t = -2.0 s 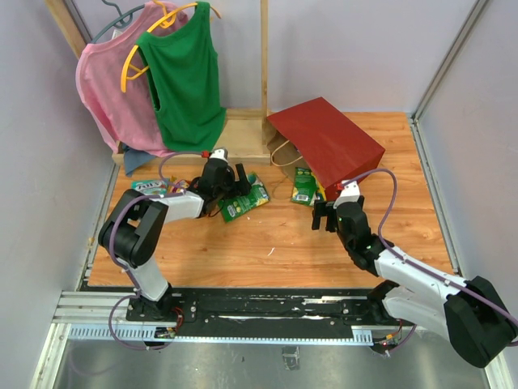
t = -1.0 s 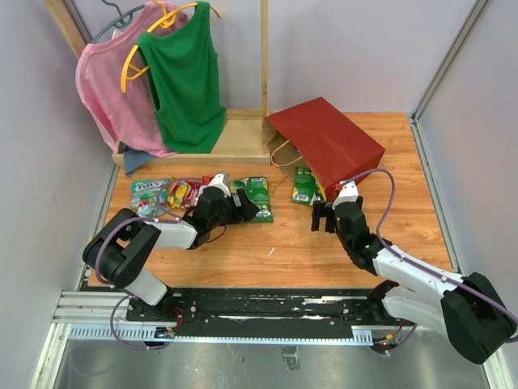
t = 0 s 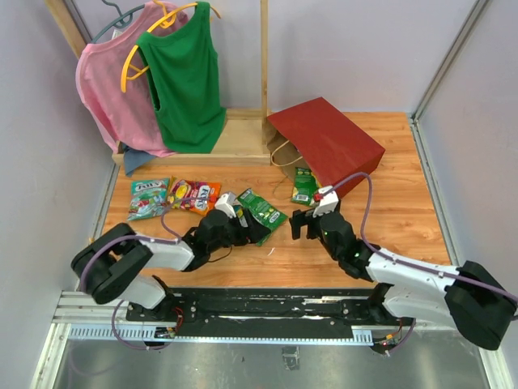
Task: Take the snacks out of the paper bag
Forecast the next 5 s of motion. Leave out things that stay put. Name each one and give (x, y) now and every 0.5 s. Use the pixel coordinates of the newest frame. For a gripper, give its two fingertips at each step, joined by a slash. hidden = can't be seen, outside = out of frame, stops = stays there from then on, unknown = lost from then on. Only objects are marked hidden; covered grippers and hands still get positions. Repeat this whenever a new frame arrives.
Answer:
green snack packet: (259, 216) (257, 216) (256, 216) (254, 216) (254, 216) (271, 225) (315, 242) (331, 240) (356, 228) (375, 217) (393, 224)
robot's left gripper: (253, 232)/(270, 230) (231, 215)/(250, 211) (228, 217)/(248, 213) (223, 218)/(244, 215) (218, 217)/(240, 214) (215, 217)/(237, 213) (218, 219)/(239, 216) (219, 218)/(241, 215) (222, 218)/(244, 215) (227, 214)/(248, 212) (228, 215)/(249, 214)
robot's right gripper: (290, 218)/(316, 210) (273, 222)/(295, 221) (269, 226)/(285, 228) (263, 223)/(273, 224) (266, 224)/(267, 224) (287, 230)/(288, 230) (347, 242)/(347, 242) (360, 242)/(361, 242) (376, 214)/(376, 214) (395, 184)/(396, 185) (398, 214)/(399, 214)

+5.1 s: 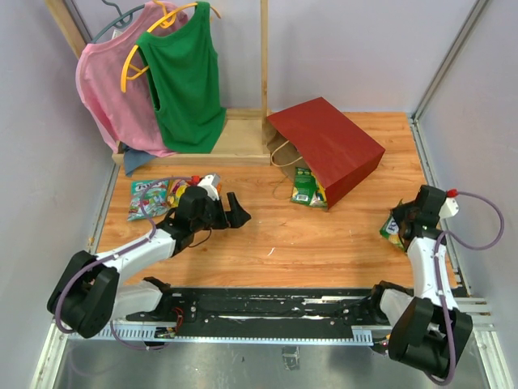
green snack packet: (397, 226) (378, 210) (362, 209) (367, 208) (378, 210) stops
robot's left gripper: (229, 217)/(250, 216) (232, 213)/(252, 212) (231, 214)/(252, 214) (231, 216)/(252, 215) (229, 215)/(251, 215) (227, 216)/(249, 215) (228, 218)/(249, 217) (230, 217)/(251, 216) (245, 217)/(265, 217) (260, 208)/(277, 208) (279, 198)/(290, 198)
robot's right gripper: (395, 210)/(396, 210) (387, 173)/(387, 174) (375, 223)/(375, 224) (389, 215)/(389, 215) (404, 218)/(404, 218) (408, 194)/(415, 222) (363, 191)/(385, 210) (366, 207)/(376, 216) (374, 207)/(383, 216) (374, 197)/(386, 212) (378, 181)/(393, 201)

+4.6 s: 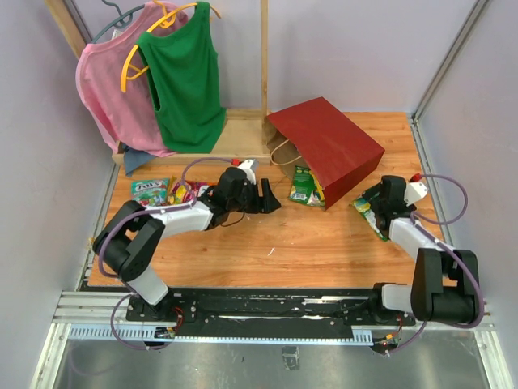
green and yellow snack packet: (307, 186) (308, 186) (308, 186) (308, 186) (307, 186) (303, 186) (269, 192) (238, 195) (242, 201) (237, 212) (250, 209)
robot's left gripper: (265, 204)/(281, 205) (283, 197)/(292, 197) (289, 197)/(296, 197) (288, 197)/(295, 197) (292, 198)/(293, 198) (288, 192)/(288, 192) (252, 196)/(252, 196) (223, 184)/(223, 184) (235, 203)/(235, 203) (234, 198)/(234, 198) (240, 211)/(240, 211)
robot's right gripper: (372, 194)/(386, 211) (378, 181)/(394, 201) (375, 183)/(391, 203) (372, 185)/(388, 205) (369, 186)/(386, 205) (368, 186)/(384, 205) (366, 185)/(383, 204) stops

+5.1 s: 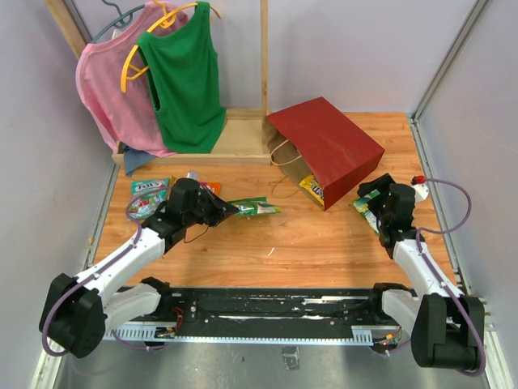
green and yellow snack packet: (253, 207) (249, 209) (242, 219) (230, 215) (227, 213) (227, 212) (227, 212) (229, 212) (236, 210) (241, 209) (241, 209)
robot's left gripper: (237, 209)/(237, 209) (236, 203)/(236, 203) (232, 211)/(232, 211) (235, 206)/(235, 206) (238, 188)/(239, 185) (243, 179)/(253, 163) (213, 224)/(230, 214) (210, 226)/(228, 217) (217, 218)/(234, 209) (227, 196)/(247, 192) (240, 218)/(253, 218)
robot's right gripper: (363, 185)/(379, 203) (362, 185)/(378, 203) (360, 185)/(375, 203) (358, 186)/(373, 204) (357, 187)/(372, 206) (357, 186)/(372, 205) (357, 183)/(371, 202) (353, 184)/(368, 202) stops

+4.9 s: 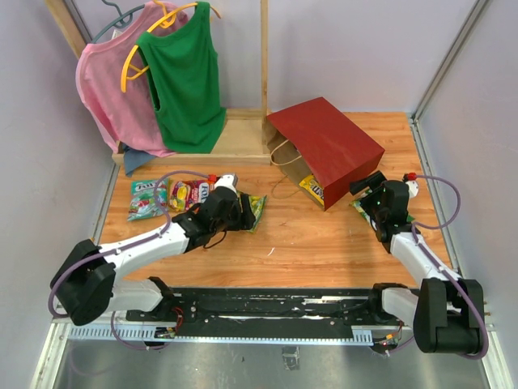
green and yellow snack packet: (241, 209) (241, 209) (239, 203) (235, 194) (231, 185) stops
robot's left gripper: (238, 217)/(255, 217) (245, 223)/(246, 223) (244, 219)/(244, 219) (236, 203)/(236, 203) (223, 199)/(223, 199) (223, 186)/(241, 185) (279, 193)/(301, 198) (299, 187)/(316, 191) (299, 184)/(307, 186) (300, 180)/(304, 182) (303, 183)/(313, 187)

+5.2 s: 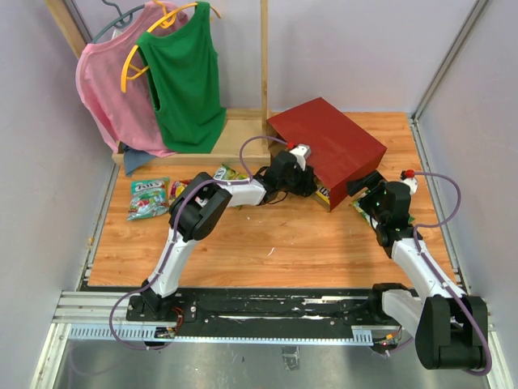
yellow M&M's packet: (321, 192) (321, 192) (319, 192) (317, 193) (301, 197) (267, 209) (265, 209) (267, 209) (272, 206) (273, 205) (261, 198)
robot's left gripper: (306, 185)/(316, 189) (308, 186)/(315, 188) (308, 187)/(309, 187) (303, 191)/(303, 191) (285, 192)/(285, 192) (258, 187)/(258, 187) (252, 201)/(257, 202) (261, 220)/(281, 225) (261, 215)/(283, 218) (268, 214)/(273, 215) (253, 204)/(255, 204)
robot's right gripper: (348, 182)/(366, 199) (348, 182)/(366, 199) (348, 184)/(365, 200) (348, 184)/(366, 200) (348, 184)/(365, 200) (347, 184)/(365, 200) (346, 185)/(363, 201) (342, 186)/(360, 202) (338, 189)/(356, 204) stops

